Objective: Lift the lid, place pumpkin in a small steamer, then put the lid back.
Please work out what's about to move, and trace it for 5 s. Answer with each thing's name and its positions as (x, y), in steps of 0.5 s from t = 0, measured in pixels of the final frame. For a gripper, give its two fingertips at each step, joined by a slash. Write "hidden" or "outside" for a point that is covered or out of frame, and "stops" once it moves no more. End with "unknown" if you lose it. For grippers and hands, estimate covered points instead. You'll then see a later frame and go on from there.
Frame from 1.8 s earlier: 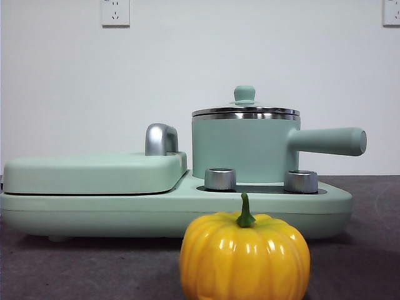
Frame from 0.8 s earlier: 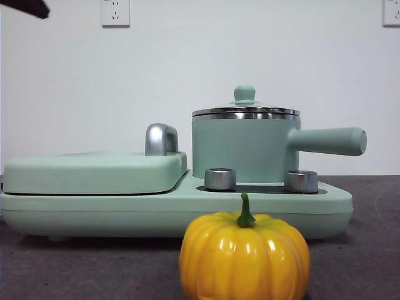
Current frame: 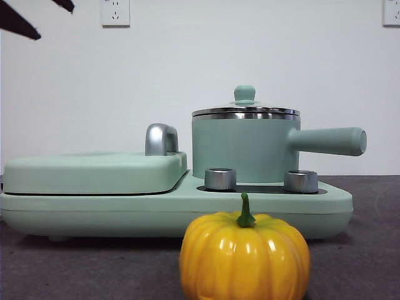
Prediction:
glass lid with green knob: (246, 106) (246, 106) (246, 106) (246, 106) (246, 106) (246, 106) (246, 106) (245, 99) (225, 81) (157, 72) (128, 73)
left gripper: (39, 37)/(72, 10) (101, 38)/(140, 4) (162, 50)/(204, 15) (207, 78)/(250, 53) (219, 92)/(265, 72) (224, 95)/(266, 77) (235, 100)/(263, 91) (237, 90)/(258, 87) (216, 67)/(239, 66) (150, 59)/(171, 59) (122, 61)/(141, 62)
right gripper: outside outside outside outside outside outside outside outside (347, 16)/(399, 37) (205, 92)/(289, 135) (184, 254)/(280, 237)

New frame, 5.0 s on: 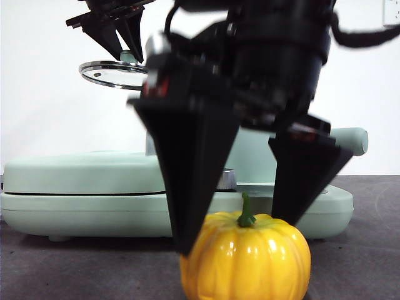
glass lid with green knob: (128, 73) (125, 74) (121, 76) (120, 76) (121, 76) (121, 76) (121, 76) (135, 74) (182, 67) (230, 81) (245, 97)
yellow-orange pumpkin: (244, 258) (243, 262) (231, 132) (243, 65) (248, 110) (243, 144) hidden hidden hidden hidden hidden
left gripper: (122, 61)/(141, 62) (118, 61)/(139, 63) (115, 62)/(137, 64) (115, 62)/(137, 64) (115, 62)/(138, 64) (115, 62)/(138, 64) (115, 62)/(137, 64) (129, 59)/(151, 61) (173, 49)/(197, 51) (221, 67)/(244, 65) (236, 88)/(258, 85)
right gripper: (184, 253)/(279, 236) (193, 287)/(283, 257) (190, 146)/(275, 135) (214, 68)/(277, 71) (226, 114)/(274, 115) (222, 150)/(268, 150) (217, 136)/(266, 138) (250, 61)/(305, 77) outside outside outside

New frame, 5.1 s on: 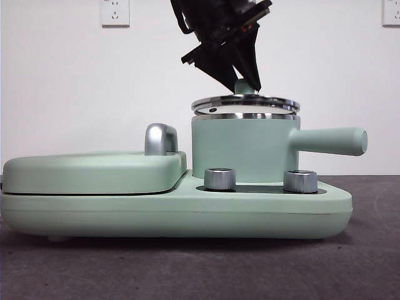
left gripper: (237, 93)/(259, 90) (235, 95)/(260, 88) (219, 76)/(259, 51) outside outside outside outside outside outside outside outside

